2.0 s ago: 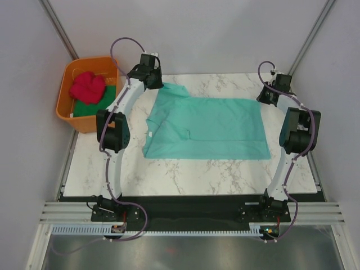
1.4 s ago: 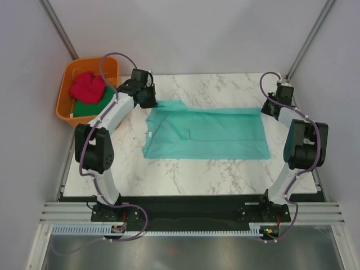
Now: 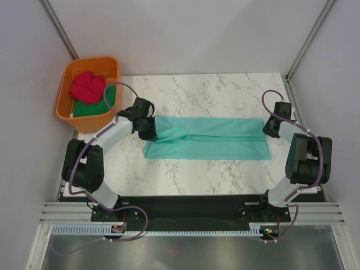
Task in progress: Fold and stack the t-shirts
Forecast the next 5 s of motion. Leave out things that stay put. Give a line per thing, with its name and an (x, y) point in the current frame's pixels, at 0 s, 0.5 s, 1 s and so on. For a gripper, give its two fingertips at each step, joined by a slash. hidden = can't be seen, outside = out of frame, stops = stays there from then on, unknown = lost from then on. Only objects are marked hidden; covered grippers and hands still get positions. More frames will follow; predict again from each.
robot's left gripper: (156, 140)/(157, 139) (156, 130)/(163, 129) (159, 143)/(166, 143) (155, 139)/(162, 138) (150, 145)/(157, 141) (153, 145)/(160, 142) (161, 148)/(166, 145) (160, 144)/(165, 142) (165, 149)/(170, 147) (168, 150)/(168, 150) (164, 149)/(164, 149)
robot's right gripper: (267, 133)/(267, 133) (263, 126)/(265, 126) (263, 135)/(264, 135) (238, 122)/(242, 124) (186, 134)/(192, 136) (191, 143)/(191, 143) stops

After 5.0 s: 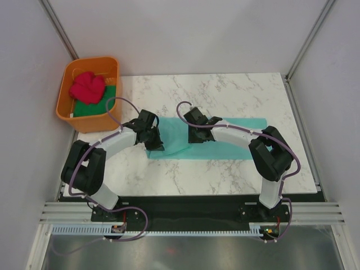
teal t-shirt: (209, 138) (209, 138) (209, 138) (209, 138) (209, 138) (209, 138) (209, 138) (209, 138) (209, 138) (210, 138) (217, 138)
robot's left gripper: (164, 149)/(164, 149) (163, 152)/(163, 152) (164, 151)/(164, 151) (165, 151)/(165, 151) (165, 151)/(165, 151) (166, 148)/(166, 148) (168, 153)/(168, 153) (160, 135)/(165, 133) (160, 127)/(165, 126) (154, 122)/(158, 121) (154, 123)/(158, 122)
robot's right gripper: (190, 141)/(193, 141) (189, 146)/(192, 146) (190, 147)/(195, 146) (187, 145)/(193, 143) (188, 146)/(192, 144) (194, 144)/(194, 144) (197, 146)/(197, 146) (200, 143)/(201, 143) (221, 129)/(223, 129) (250, 131)/(251, 131) (259, 130)/(261, 131)

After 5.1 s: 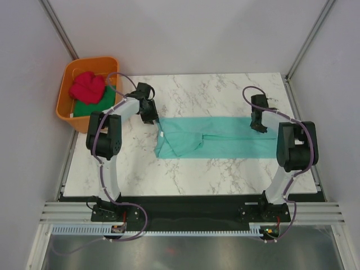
teal t-shirt: (218, 138) (218, 138) (219, 138) (219, 137) (219, 137) (219, 137) (219, 137) (218, 130) (215, 124) stops
robot's left gripper: (154, 123)/(158, 122) (157, 110)/(164, 108) (164, 130)/(171, 129) (161, 133)/(167, 131) (160, 128)/(168, 126) (156, 134)/(162, 133) (158, 144)/(163, 143) (164, 126)/(164, 126) (162, 89)/(168, 87) (184, 111)/(191, 110) (163, 114)/(169, 111)
robot's right gripper: (259, 130)/(261, 131) (266, 126)/(269, 128) (269, 135)/(271, 137) (273, 139)/(273, 139) (274, 135)/(276, 137) (269, 120)/(275, 124) (255, 121)/(262, 125) (248, 117)/(255, 121) (240, 112)/(247, 117) (242, 108)/(249, 112) (218, 140)/(225, 140)

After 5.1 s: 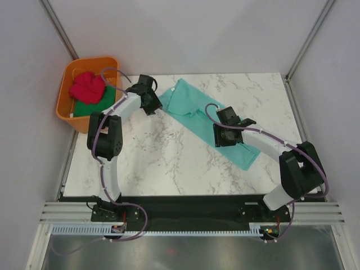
teal t-shirt: (213, 124) (213, 124) (212, 123) (208, 119) (207, 118) (207, 118) (207, 118) (207, 118) (207, 118) (207, 119) (202, 131)
robot's left gripper: (156, 113)/(162, 109) (158, 109)/(163, 105) (161, 102)/(161, 102) (162, 88)/(162, 88) (162, 102)/(170, 98) (200, 148)/(208, 144) (209, 163)/(215, 160) (213, 166)/(219, 163) (216, 166)/(223, 163) (218, 165)/(218, 165) (189, 183)/(189, 183)
robot's right gripper: (216, 146)/(223, 145) (216, 149)/(223, 148) (216, 143)/(223, 142) (216, 137)/(223, 136) (217, 132)/(225, 131) (241, 111)/(249, 113) (244, 114)/(252, 116) (246, 115)/(254, 117) (247, 116)/(255, 118) (247, 117)/(255, 119) (233, 141)/(241, 142)

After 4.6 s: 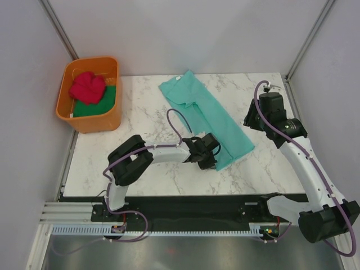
teal t-shirt: (206, 120) (200, 135) (196, 135) stops
robot's left gripper: (215, 167)/(215, 167) (186, 185)/(186, 185) (171, 181)/(171, 181) (162, 168)/(173, 164) (165, 147)/(174, 144) (163, 166)/(171, 163) (165, 185)/(175, 183) (168, 187)/(176, 184) (171, 186)/(174, 185) (171, 186)/(175, 184) (172, 185)/(172, 185)
robot's right gripper: (245, 119)/(254, 121) (231, 148)/(238, 150) (222, 166)/(229, 167) (220, 171)/(227, 173) (219, 174)/(224, 175) (219, 177)/(223, 178) (219, 180)/(222, 181) (220, 182)/(220, 182) stops

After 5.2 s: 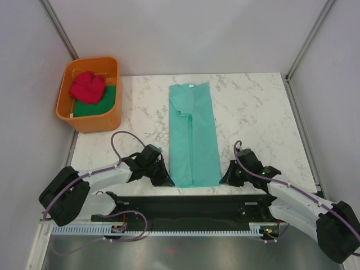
teal t-shirt: (194, 136) (193, 130) (192, 121) (192, 114) (192, 112) (192, 110) (192, 109) (192, 109) (192, 109) (194, 122) (196, 126)
robot's left gripper: (174, 184)/(174, 184) (178, 164)/(178, 164) (178, 129)/(178, 129) (177, 112)/(177, 112) (174, 108)/(174, 108) (172, 109)/(174, 108) (167, 122)/(174, 117) (170, 134)/(177, 131) (173, 135)/(173, 135) (169, 150)/(169, 149) (171, 137)/(174, 136)
robot's right gripper: (220, 183)/(220, 183) (212, 161)/(212, 161) (208, 129)/(208, 129) (212, 116)/(212, 116) (210, 109)/(210, 109) (210, 105)/(210, 105) (212, 110)/(221, 110) (217, 123)/(224, 123) (218, 129)/(218, 129) (220, 145)/(220, 145) (222, 148)/(227, 149)

